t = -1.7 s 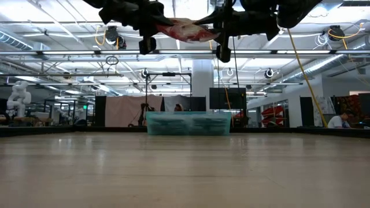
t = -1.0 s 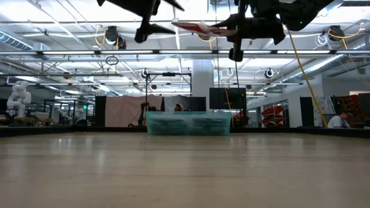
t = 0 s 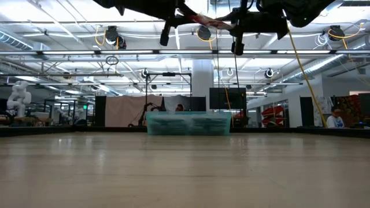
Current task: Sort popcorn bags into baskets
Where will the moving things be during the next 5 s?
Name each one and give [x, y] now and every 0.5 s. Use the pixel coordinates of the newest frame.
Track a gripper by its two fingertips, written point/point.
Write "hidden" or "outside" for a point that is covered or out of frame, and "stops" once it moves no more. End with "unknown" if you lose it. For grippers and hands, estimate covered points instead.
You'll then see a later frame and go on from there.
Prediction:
red popcorn bag: [208, 21] [184, 44] [161, 73] [167, 96] [168, 106] [167, 111] [166, 114] stops
robot's left gripper: [203, 19]/[203, 18] [188, 41]/[188, 40] [161, 74]/[162, 74] [168, 98]/[169, 96] [169, 104]/[170, 102] [163, 109]/[169, 101] [167, 89]/[173, 83] [178, 109]/[179, 108] [168, 108]/[168, 108] [166, 104]/[167, 104] [158, 106]/[159, 106]
robot's right gripper: [212, 23]/[212, 24] [215, 49]/[217, 57] [218, 58]/[222, 66] [219, 60]/[223, 67] [218, 59]/[222, 66] [222, 60]/[226, 67] [223, 60]/[227, 67] [224, 61]/[227, 68] [224, 62]/[228, 69] [221, 60]/[225, 68] [277, 66]/[286, 73]

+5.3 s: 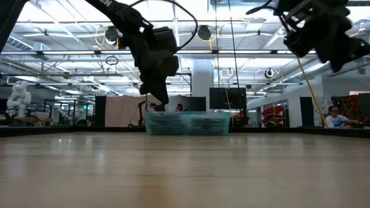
red popcorn bag: hidden hidden hidden hidden [349, 143] [337, 144] [335, 145] [335, 145] [314, 145] [301, 144] [298, 143]
robot's left gripper: [166, 103]/[166, 102] [169, 100]/[170, 99] [190, 81]/[191, 79] [233, 35]/[234, 32] [239, 24]/[241, 22] [226, 53]/[228, 52] [274, 68]/[276, 65] [326, 91]/[329, 88] [256, 134]/[258, 133] [251, 94]/[252, 93] [250, 135]/[251, 135]
robot's right gripper: [321, 62]/[332, 68] outside outside [341, 128]/[352, 141] [369, 103]/outside [331, 123]/[338, 134] [331, 96]/[339, 111] [367, 110]/outside [342, 106]/[347, 119] [305, 108]/[313, 120] [311, 120]/[327, 142]

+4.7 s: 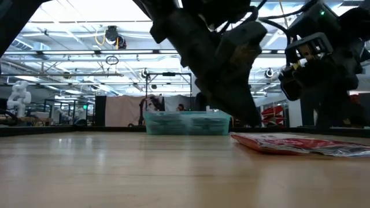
red popcorn bag: [301, 144] [296, 142] [292, 139] [245, 70] [221, 39] [211, 34] [197, 30] [195, 29] [193, 29] [194, 32] [201, 38]
robot's left gripper: [254, 119]/[255, 118] [249, 138]/[251, 137] [244, 136]/[246, 134] [200, 55]/[202, 52] [198, 45]/[207, 23] [199, 41]/[203, 25] [200, 30]/[200, 28] [197, 18]/[197, 17] [199, 26]/[199, 24] [194, 33]/[194, 32] [200, 37]/[201, 35]
robot's right gripper: [306, 110]/[317, 126] [298, 122]/[311, 144] [290, 132]/[291, 133] [254, 76]/[254, 76] [238, 42]/[238, 43] [227, 36]/[227, 36] [214, 31]/[215, 33] [216, 19]/[218, 32] [211, 25]/[212, 36] [216, 27]/[217, 41] [210, 34]/[209, 44]

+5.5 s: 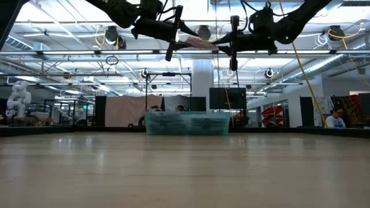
red popcorn bag: [202, 44] [210, 75] [214, 96] [209, 105] [209, 109] [209, 113] stops
robot's left gripper: [197, 44]/[199, 36] [172, 61]/[179, 50] [169, 64]/[176, 52] [171, 62]/[179, 51] [171, 63]/[179, 51] [171, 63]/[179, 51] [171, 63]/[179, 51] [174, 52]/[181, 40] [176, 49]/[181, 41] [163, 40]/[166, 34] [153, 19]/[154, 16]
robot's right gripper: [210, 44]/[210, 46] [219, 77]/[219, 77] [212, 84]/[212, 85] [214, 103]/[214, 103] [216, 105]/[217, 107] [222, 100]/[226, 105] [209, 74]/[211, 78] [208, 105]/[208, 106] [209, 113]/[210, 114] [205, 70]/[205, 71] [211, 17]/[211, 18]

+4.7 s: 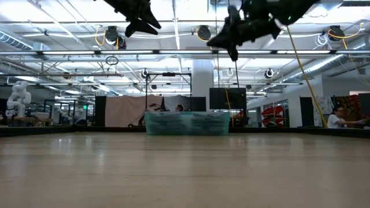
robot's left gripper: [158, 34]/[161, 29] outside outside [141, 1]/[140, 0] [147, 20]/[147, 20] [139, 51]/[139, 51] [117, 59]/[117, 59] [106, 74]/[106, 74] [101, 77]/[101, 77] stops
robot's right gripper: [207, 48]/[208, 48] [214, 1]/[214, 1] outside outside [241, 13]/[241, 13] [261, 42]/[261, 42] [271, 53]/[271, 53] [272, 58]/[272, 58] [275, 52]/[275, 52] [288, 51]/[288, 51] [289, 61]/[289, 61]

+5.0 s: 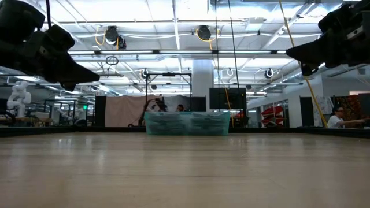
robot's left gripper: [100, 78]/[100, 78] [95, 65]/[95, 65] [90, 50]/[90, 50] stops
robot's right gripper: [289, 61]/[289, 61] [287, 49]/[287, 49] stops

